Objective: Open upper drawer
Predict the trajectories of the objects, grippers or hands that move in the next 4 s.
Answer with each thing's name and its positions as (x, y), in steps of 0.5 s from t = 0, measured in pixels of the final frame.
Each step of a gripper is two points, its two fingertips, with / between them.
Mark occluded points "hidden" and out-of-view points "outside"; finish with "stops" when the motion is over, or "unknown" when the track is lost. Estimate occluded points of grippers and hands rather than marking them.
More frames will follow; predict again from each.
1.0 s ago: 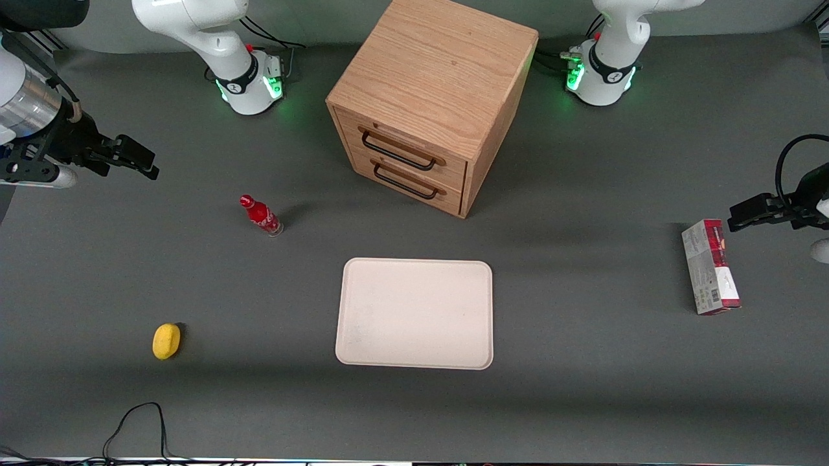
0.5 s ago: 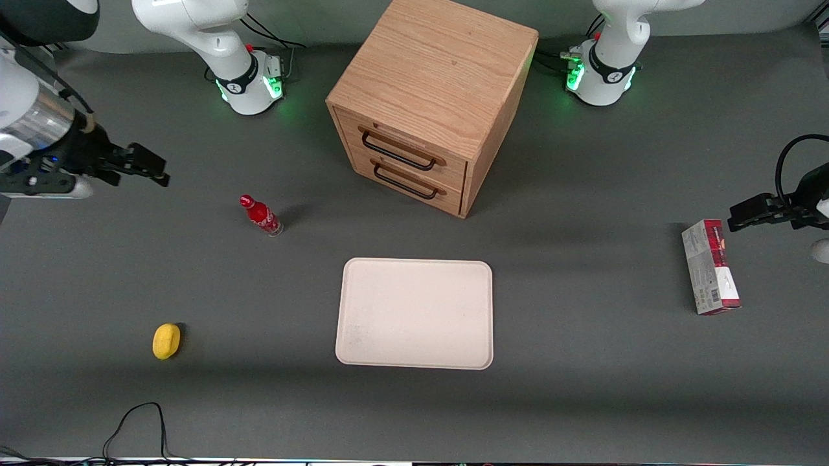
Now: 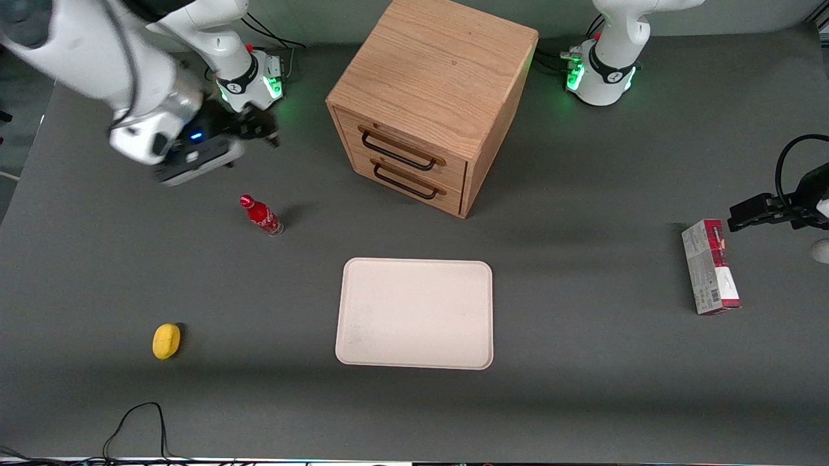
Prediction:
wooden upper drawer with black handle: (426, 106) (426, 106) (426, 106) (426, 106) (426, 106) (403, 148) (380, 189) stops
gripper: (234, 162)/(276, 142) (334, 137)/(358, 98) (365, 165)/(385, 127) (377, 184)/(396, 148) (379, 193)/(398, 158) (354, 235)/(373, 199) (312, 284)/(335, 247) (290, 288)/(321, 254) (146, 249)/(192, 243)

